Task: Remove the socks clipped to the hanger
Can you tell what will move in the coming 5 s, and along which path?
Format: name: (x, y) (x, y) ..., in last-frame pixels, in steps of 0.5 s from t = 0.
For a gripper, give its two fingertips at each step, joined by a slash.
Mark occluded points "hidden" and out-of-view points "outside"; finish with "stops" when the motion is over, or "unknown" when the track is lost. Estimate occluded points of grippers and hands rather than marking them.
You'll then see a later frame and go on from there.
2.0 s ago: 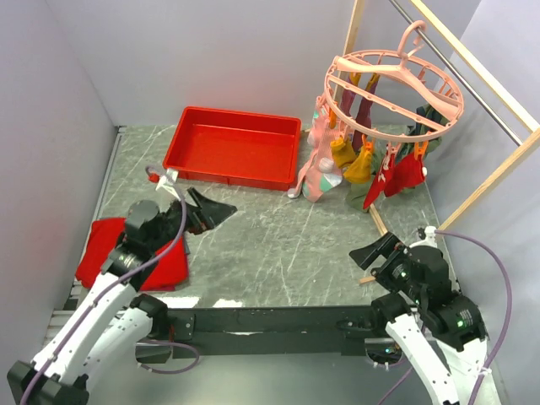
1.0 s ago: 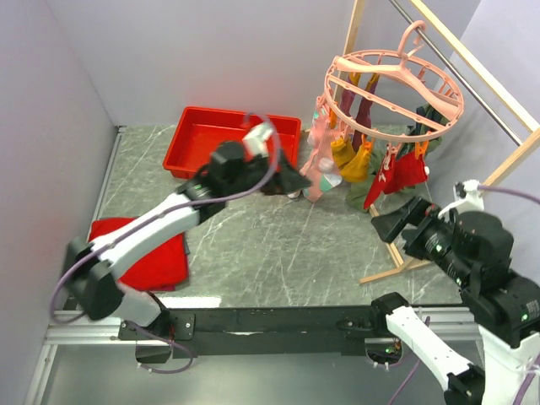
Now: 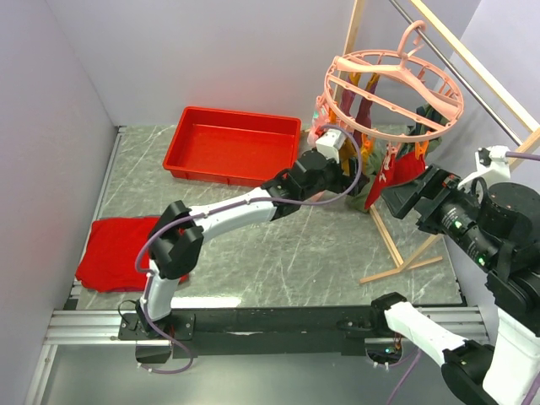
mustard yellow sock: (364, 164) (366, 166) (366, 176) (364, 186) (364, 189) (363, 190) (361, 190) (360, 190) (358, 195) (332, 199) (292, 179)
mustard yellow sock: (347, 152) (348, 152) (348, 153) (344, 153) (345, 154) (346, 155) (345, 155) (344, 156) (346, 159) (347, 161) (349, 164)
robot's left gripper: (343, 171)/(367, 179) (359, 171)/(360, 171) (356, 185)/(356, 185) (356, 197)/(356, 197) (354, 201)/(354, 201) (353, 201)/(353, 201) (353, 201)/(353, 201) (351, 203)/(351, 203) (347, 207)/(347, 207) (323, 213)/(323, 213) (272, 156)/(272, 156)
robot's right gripper: (382, 189)/(412, 200) (375, 186)/(406, 197) (380, 176)/(411, 187) (373, 159)/(397, 167) (354, 142)/(382, 149) (363, 139)/(390, 145) (357, 139)/(382, 144) (361, 143)/(381, 146) (371, 146)/(381, 148) (375, 149)/(385, 151) (370, 154)/(379, 156)

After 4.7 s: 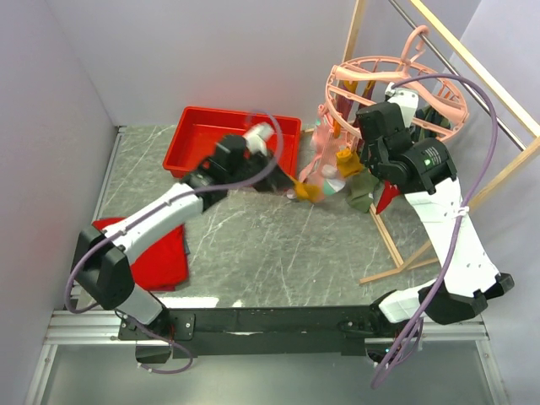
mustard yellow sock: (305, 191) (280, 169) (267, 158) stops
mustard yellow sock: (348, 163) (350, 165) (347, 166) (351, 169) (356, 175) (359, 176) (357, 178) (354, 180) (351, 182) (350, 188) (353, 196)
pink sock with green patches: (326, 169) (324, 171) (322, 172) (327, 171) (330, 177) (331, 179) (331, 179) stops
pink sock with green patches: (313, 154) (312, 155) (312, 156) (315, 158) (316, 163) (316, 164) (316, 164) (316, 165) (316, 166) (319, 167) (321, 167)
pink round clip hanger: (397, 96) (398, 99) (398, 100) (401, 103) (404, 107) stops
robot's left gripper: (294, 184)/(294, 184) (271, 151)/(271, 151) (259, 164)/(276, 154) (304, 202)/(320, 201) (336, 183)/(352, 189) (351, 177)/(356, 179) (341, 184)/(358, 189) (356, 181)/(359, 182) (350, 192)/(350, 192) (349, 204)/(349, 204) (351, 208)/(351, 208)
robot's right gripper: (373, 152)/(383, 154) (370, 154)/(379, 156) (370, 157)/(379, 159) (374, 161)/(383, 163) (377, 167)/(387, 169) (377, 168)/(386, 171) (378, 168)/(387, 170) (377, 168)/(386, 170) (370, 172)/(391, 177) (365, 179)/(392, 187) (358, 172)/(378, 181)

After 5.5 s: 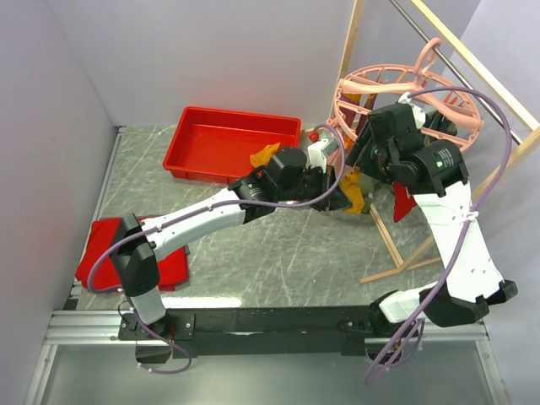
mustard yellow sock: (352, 192) (353, 193) (354, 194) (354, 194) (345, 202) (312, 189) (275, 166) (266, 163) hidden (267, 165) (267, 165)
pink sock with green patches: (334, 178) (335, 178) (335, 178) (335, 178) (339, 180) (340, 186) (338, 190) (338, 191) (338, 191) (339, 191) (340, 195)
robot's left gripper: (350, 204)/(350, 204) (352, 205)/(352, 205) (353, 206)/(353, 206) (353, 206)/(353, 206) (343, 218)/(343, 218) (322, 205)/(322, 205) (274, 156)/(275, 156) (255, 163)/(272, 155) (289, 174)/(299, 173) (322, 186)/(337, 192) (328, 182)/(345, 191)
robot's right gripper: (350, 159)/(374, 170) (358, 154)/(377, 166) (355, 157)/(372, 166) (357, 159)/(367, 164) (360, 159)/(369, 164) (359, 161)/(369, 165) (360, 164)/(369, 168) stops

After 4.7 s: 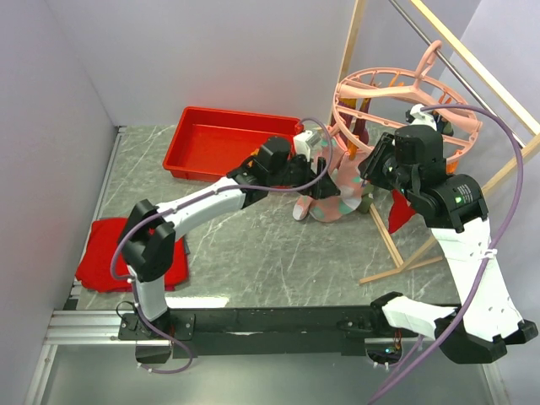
pink sock with green patches: (339, 190) (341, 200) (343, 210) (345, 218) (344, 214) (345, 210) (352, 208) (352, 209) (353, 210) (353, 210) (353, 218)
pink sock with green patches: (318, 175) (320, 178) (322, 181) stops
robot's left gripper: (324, 184)/(339, 192) (334, 184)/(346, 190) (341, 200)/(341, 200) (347, 210)/(348, 210) (346, 213)/(347, 213) (351, 215)/(351, 215) (349, 205)/(359, 206) (333, 151)/(349, 152) (341, 155)/(356, 156) (351, 150)/(360, 151) (359, 150)/(360, 151)
robot's right gripper: (362, 166)/(372, 169) (363, 166)/(372, 169) (367, 170)/(376, 173) (363, 183)/(393, 190) (351, 228)/(380, 229) (345, 241)/(368, 243) (355, 235)/(355, 235) (353, 237)/(354, 237) (353, 237)/(353, 237) (353, 238)/(353, 238) (355, 244)/(355, 244)

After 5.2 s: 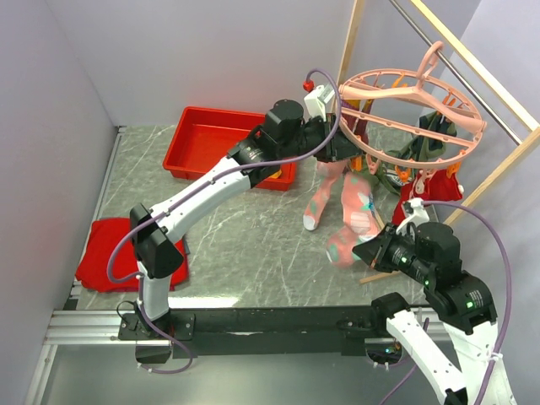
pink sock with green patches: (354, 222) (345, 241) (337, 243) (331, 251) (327, 252) (320, 241) (284, 193) (254, 150) (244, 155) (244, 153) hidden
robot's left gripper: (358, 151)/(360, 151) (343, 164)/(360, 167) (332, 198)/(342, 207) (339, 225)/(344, 235) (335, 227)/(340, 239) (330, 236)/(330, 236) (279, 174)/(279, 174) (249, 135)/(251, 134) (235, 145)/(256, 136) (272, 161)/(291, 161) (310, 146)/(318, 156)
robot's right gripper: (355, 248)/(355, 248) (352, 248)/(352, 248) (342, 246)/(342, 246) (334, 247)/(334, 247) (330, 252)/(330, 252) (328, 250)/(332, 248) (339, 241)/(357, 240) (345, 234)/(365, 234) (345, 234)/(366, 234) (344, 236)/(365, 235) (345, 238)/(366, 238)

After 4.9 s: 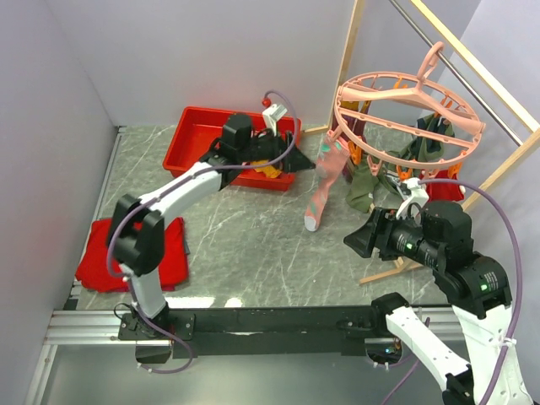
pink sock with green patches: (326, 181) (327, 181) (339, 192) (347, 213) (354, 228) (357, 211) (359, 214) (361, 218) (360, 219) (359, 218) (359, 224)
robot's left gripper: (302, 156)/(314, 164) (319, 142)/(321, 155) (336, 163)/(338, 170) (346, 184)/(346, 185) (357, 198)/(357, 199) (369, 201)/(369, 201) (370, 203)/(371, 203) (350, 187)/(364, 190) (357, 154)/(371, 153) (358, 160)/(371, 158) (367, 157)/(367, 157)
robot's right gripper: (345, 238)/(365, 238) (347, 239)/(367, 239) (346, 240)/(366, 241) (346, 243)/(366, 244) (349, 236)/(370, 238) (345, 222)/(369, 225) (361, 214)/(361, 214) (361, 220)/(361, 220) (359, 222)/(359, 222) stops

